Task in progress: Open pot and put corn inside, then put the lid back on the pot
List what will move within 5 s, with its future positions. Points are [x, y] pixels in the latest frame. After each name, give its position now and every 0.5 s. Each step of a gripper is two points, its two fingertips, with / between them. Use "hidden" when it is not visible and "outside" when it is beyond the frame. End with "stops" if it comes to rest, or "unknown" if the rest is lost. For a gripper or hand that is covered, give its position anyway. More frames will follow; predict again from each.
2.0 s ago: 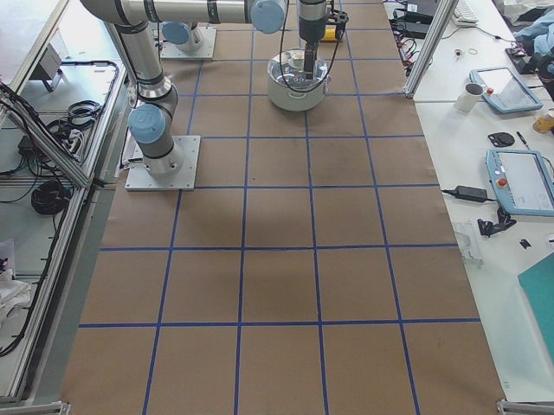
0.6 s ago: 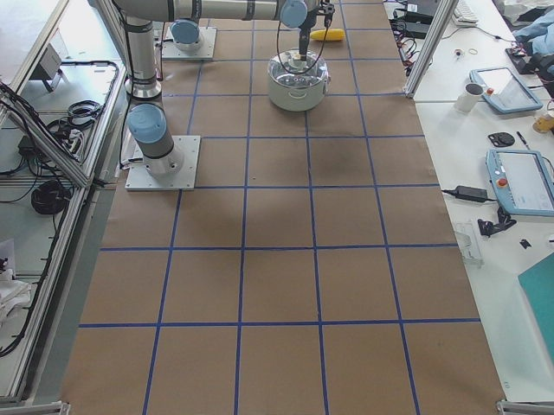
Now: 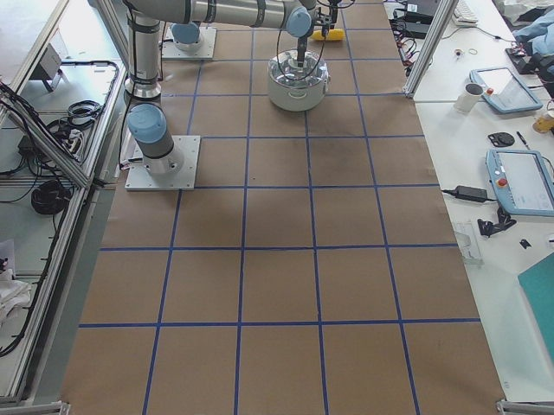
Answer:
glass pot lid: [298, 67] [299, 66] [300, 65] [300, 65] [297, 70] [294, 75] stops
yellow corn cob: [327, 35] [327, 30] [327, 26] [325, 23] [318, 32] [310, 40] [303, 49] [301, 60] [299, 69] [298, 75] [298, 80]
right gripper: [325, 37]/[325, 32] [325, 33]/[325, 28] [326, 28]/[326, 24] [325, 25]/[325, 22] [318, 33]/[318, 30] [310, 41]/[310, 38] [303, 50]/[303, 47] [301, 62]/[301, 59] [300, 63]/[300, 59] [301, 56]/[301, 51] [301, 49]/[301, 44]

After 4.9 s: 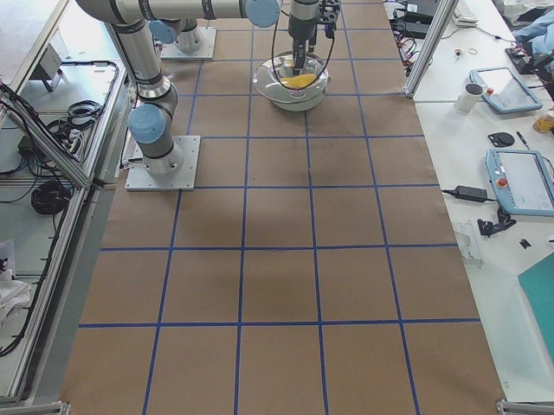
glass pot lid: [291, 78] [294, 68] [298, 59] [298, 65] stops
left gripper: [297, 73]/[297, 70] [300, 64]/[300, 61] [304, 55]/[304, 52] [304, 61]/[304, 58] [304, 63]/[304, 60] [305, 64]/[305, 60] [305, 65]/[305, 60] [306, 60]/[306, 55] [306, 55]/[306, 50] stops

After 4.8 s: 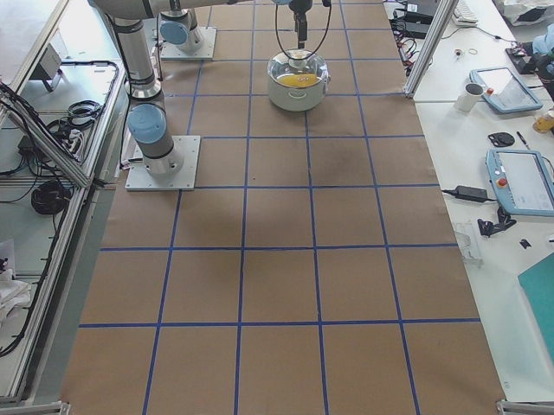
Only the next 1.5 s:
left gripper: [301, 48]/[301, 43] [305, 63]/[305, 58] [307, 70]/[307, 65] [306, 71]/[306, 66]

